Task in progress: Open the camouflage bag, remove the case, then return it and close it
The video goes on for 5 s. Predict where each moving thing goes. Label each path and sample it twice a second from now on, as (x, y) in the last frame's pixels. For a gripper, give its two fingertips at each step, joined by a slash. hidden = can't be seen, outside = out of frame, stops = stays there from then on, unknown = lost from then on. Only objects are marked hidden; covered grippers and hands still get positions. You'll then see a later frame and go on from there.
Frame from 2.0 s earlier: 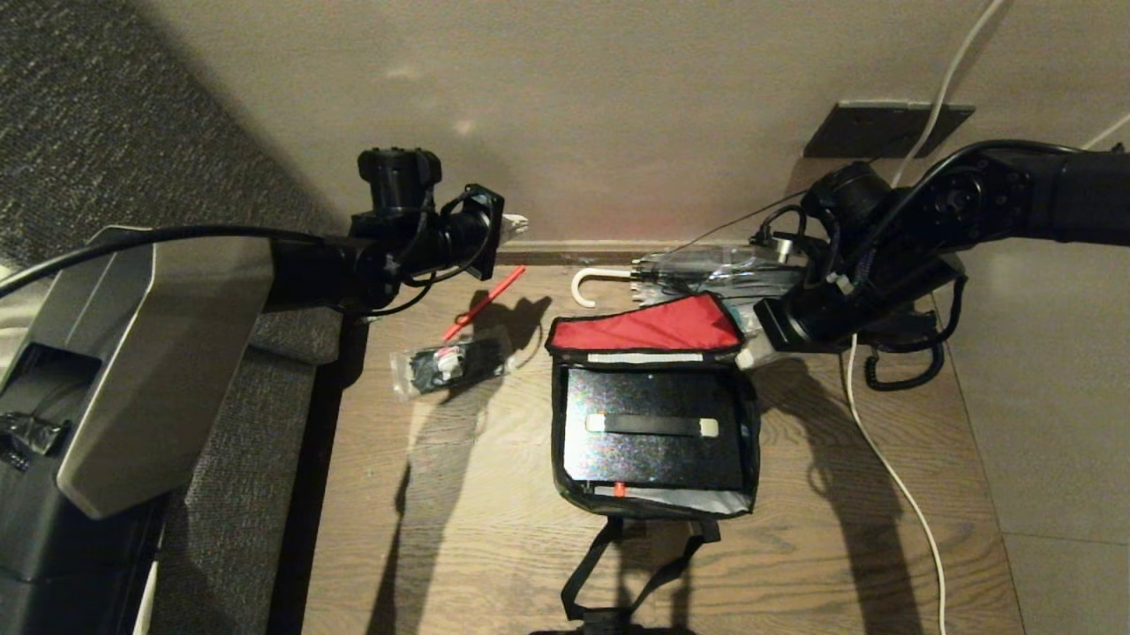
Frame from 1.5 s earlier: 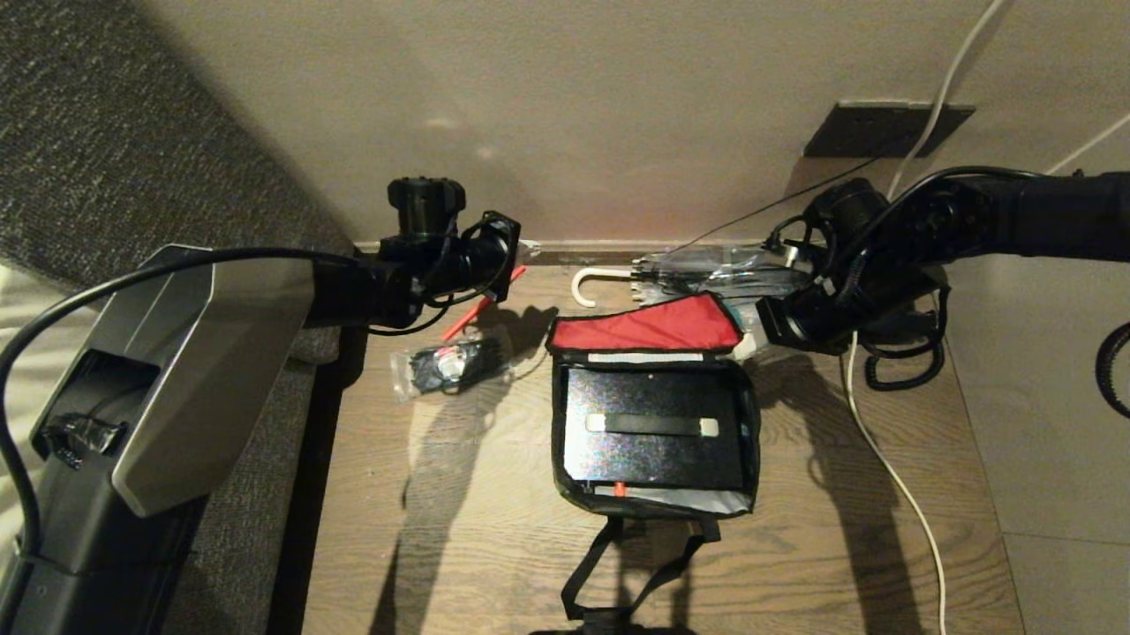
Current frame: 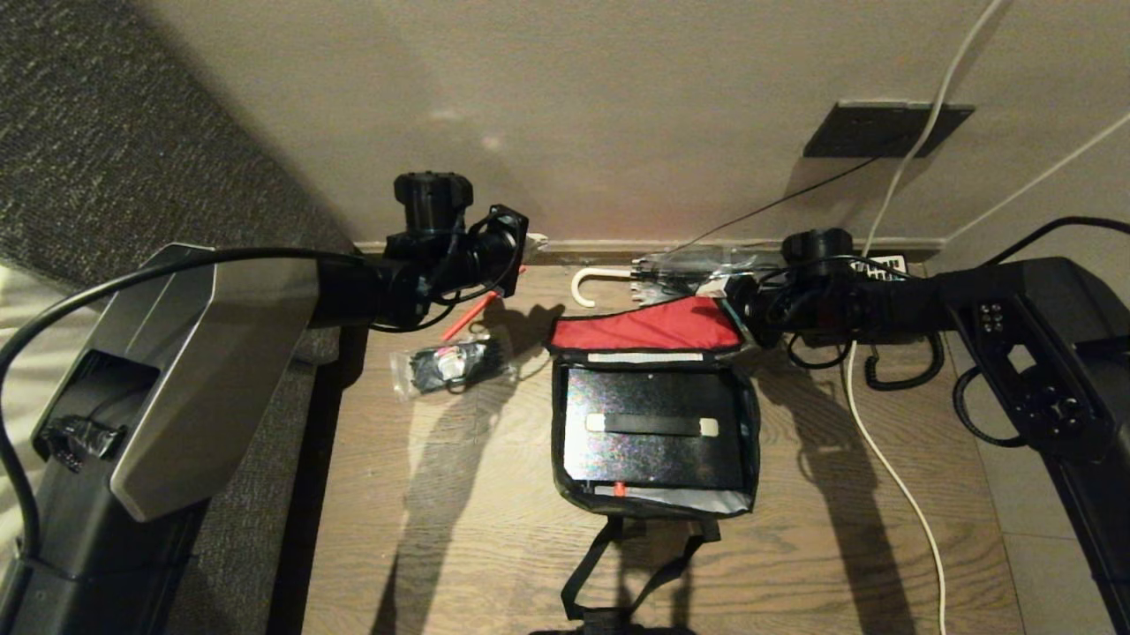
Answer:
camouflage bag: (652, 415) (653, 413) (654, 403) (654, 391) (655, 379) (668, 388) stops
robot's left gripper: (546, 246)/(546, 244) (551, 243)/(551, 241) (556, 238)/(556, 235) (554, 234)/(555, 232) (548, 233)/(549, 230) (540, 235)/(540, 232) (543, 241)/(543, 239) (575, 280)/(581, 256) (576, 294)/(588, 246) (567, 310)/(586, 258) (560, 310)/(584, 259)
robot's right gripper: (697, 290)/(729, 330) (700, 305)/(716, 325) (707, 300)/(708, 302) (716, 310)/(718, 311) (730, 338)/(732, 339) (745, 374)/(747, 375) stops

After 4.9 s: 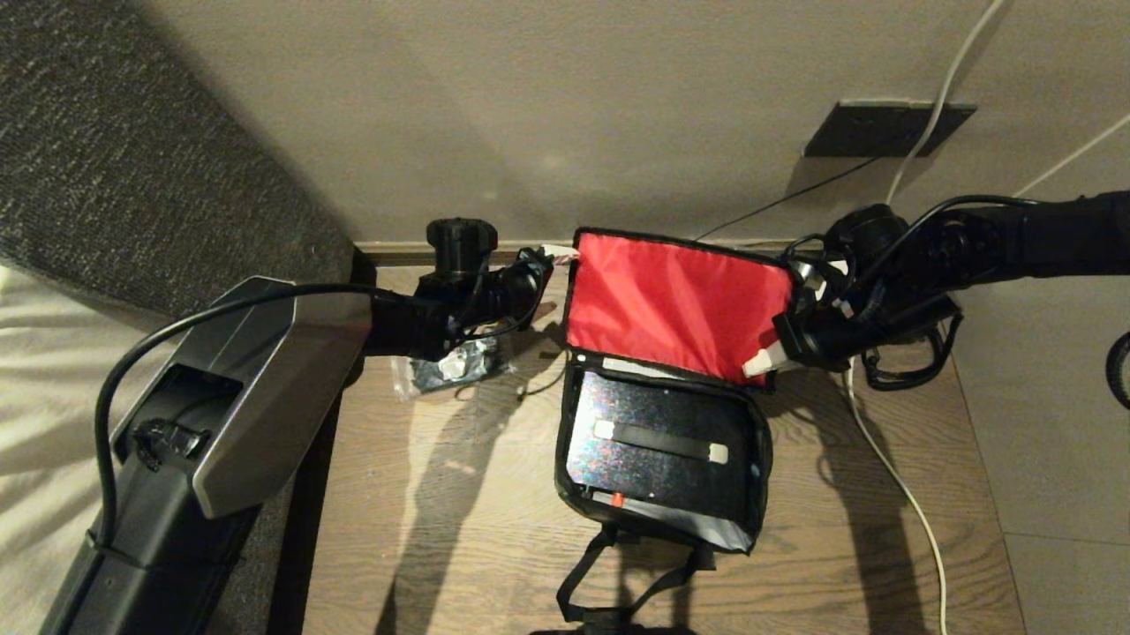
camouflage bag: (671, 393) (671, 393) (672, 393) (673, 393) (674, 389) (670, 380) (662, 373) stops
black glittery case: (660, 443) (660, 443) (660, 443) (660, 443) (660, 440) (657, 431) (647, 417) stops
robot's left gripper: (557, 310)/(582, 259) (570, 314)/(594, 265) (581, 318)/(606, 269) (593, 304)/(602, 285) (598, 291)/(600, 288) (593, 268)/(594, 264) (583, 257)/(585, 254) (589, 261)/(591, 258) (593, 274)/(594, 271) (590, 286)/(592, 283) (590, 289)/(592, 285)
robot's right gripper: (743, 371)/(744, 371) (743, 371)/(745, 371) (743, 370)/(745, 371) (743, 370)/(745, 371) (744, 370)/(746, 370) (742, 368)/(744, 368) (739, 362)/(741, 362) (739, 364)/(741, 365) (738, 361)/(740, 361) (734, 363)/(743, 363) (744, 352)/(780, 356)

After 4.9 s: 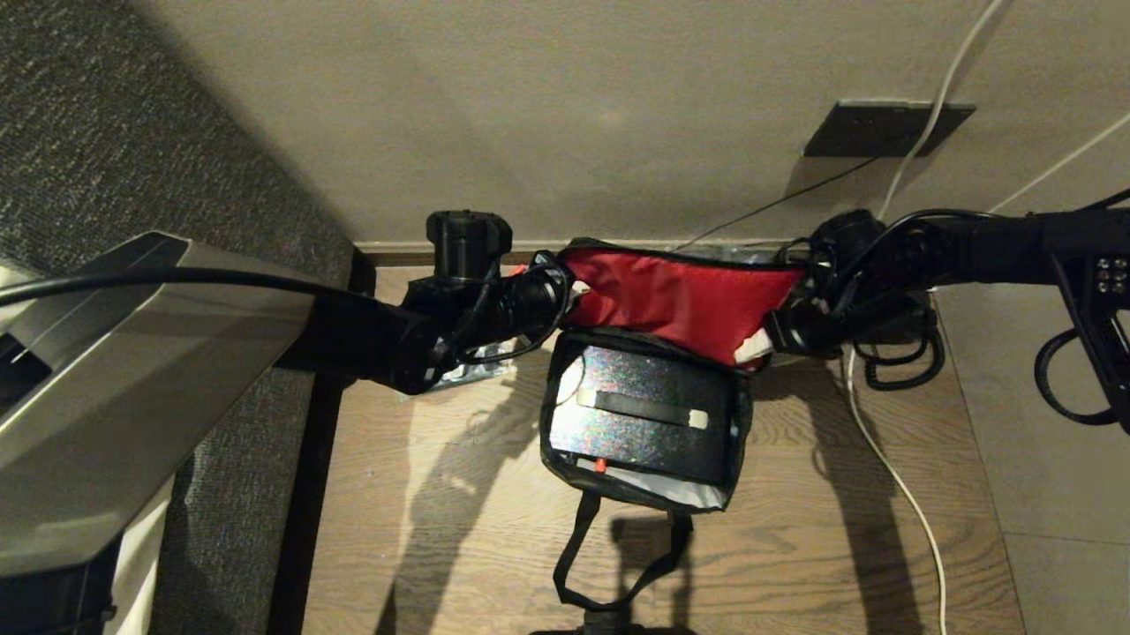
robot's left gripper: (589, 290)/(591, 286) (590, 290)/(592, 286) (593, 293)/(595, 289) (599, 296)/(601, 293) (603, 296)/(605, 293) (605, 298)/(607, 295) (605, 304)/(607, 301) (593, 309)/(595, 305) (584, 311)/(586, 308) (585, 312)/(587, 308) (578, 318)/(588, 303)
robot's right gripper: (734, 357)/(765, 359) (777, 345)/(825, 352) (798, 329)/(846, 341) (819, 313)/(821, 314) (806, 278)/(807, 279) (793, 248)/(794, 249) (768, 253)/(769, 254) (751, 272)/(752, 273) (751, 279)/(752, 280) (756, 292)/(757, 293) (754, 292)/(756, 293)

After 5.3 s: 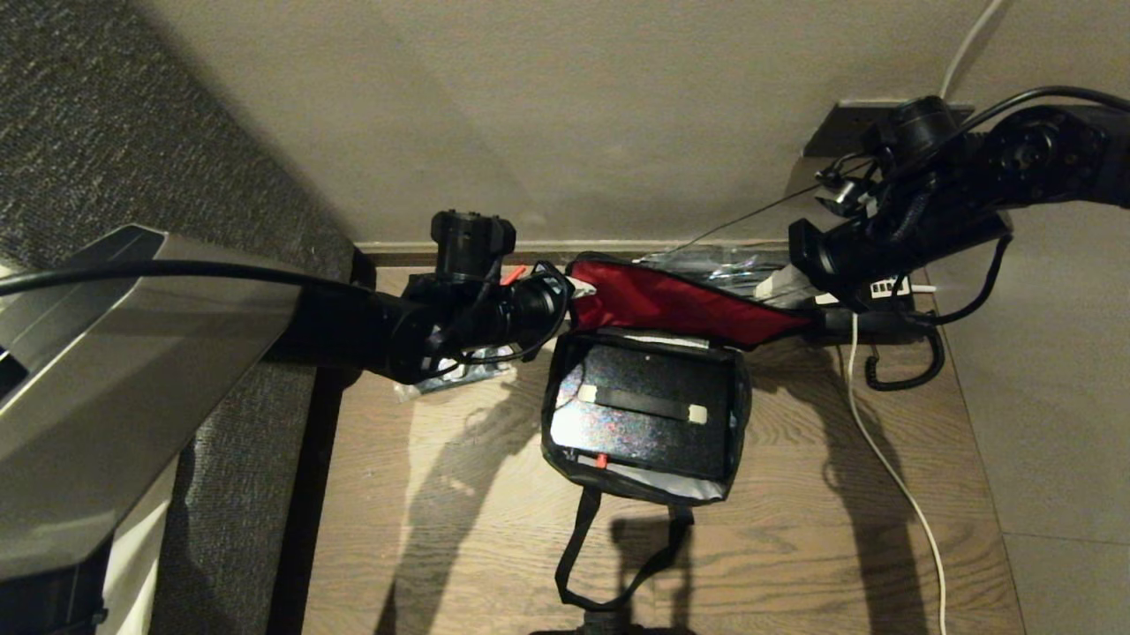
camouflage bag: (653, 385) (652, 392) (652, 404) (652, 411) (652, 411) (652, 411) (652, 411) (652, 411) (644, 415) stops
robot's left gripper: (573, 325)/(594, 291) (526, 337)/(557, 284) (448, 307)/(476, 242) (431, 293)/(458, 223) (465, 303)/(495, 234) (512, 311)/(544, 246) (519, 319)/(552, 257) (519, 319)/(552, 256) (519, 316)/(551, 253) (515, 317)/(548, 255) (504, 304)/(537, 236)
robot's right gripper: (755, 293)/(756, 293) (758, 303)/(760, 304) (750, 342)/(751, 343) (719, 376)/(721, 376) (736, 346)/(738, 347) (764, 338)/(765, 338) (748, 330)/(749, 330) (732, 332)/(733, 332) (725, 358)/(726, 358) (710, 367)/(712, 367) (727, 337)/(729, 337)

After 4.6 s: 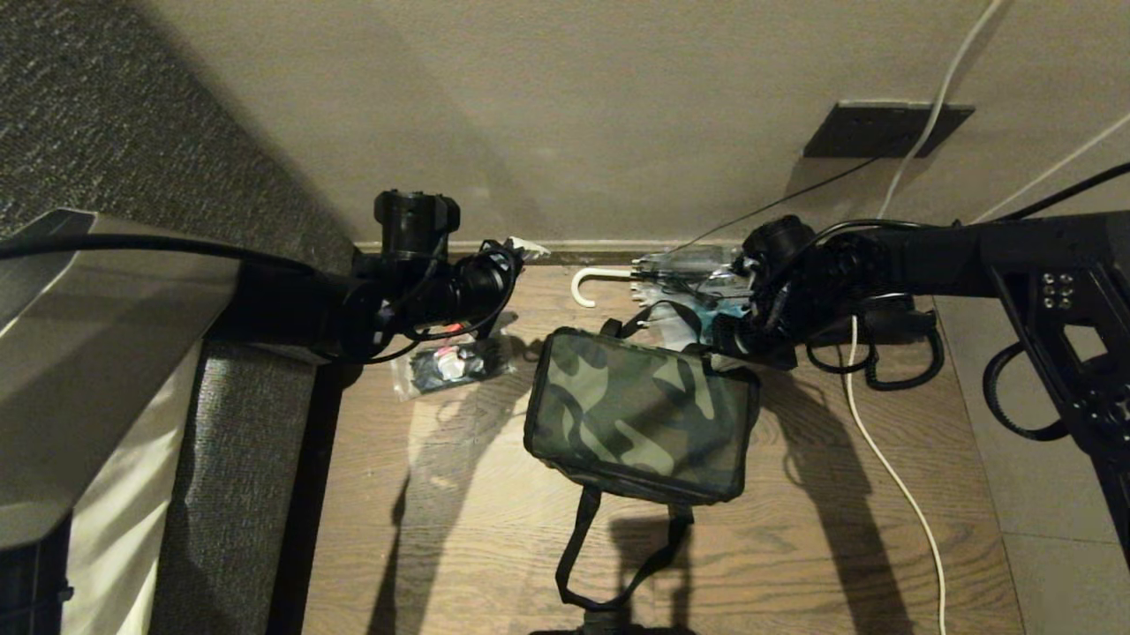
robot's left gripper: (515, 316)/(547, 253) (491, 301)/(525, 230) (335, 329)/(366, 234) (158, 541)/(169, 435) outside outside outside stops
robot's right gripper: (711, 363)/(713, 363) (733, 330)/(734, 330) (794, 280)/(796, 281) (884, 248)/(886, 249) (1017, 194)/(1019, 195) outside outside outside outside outside outside

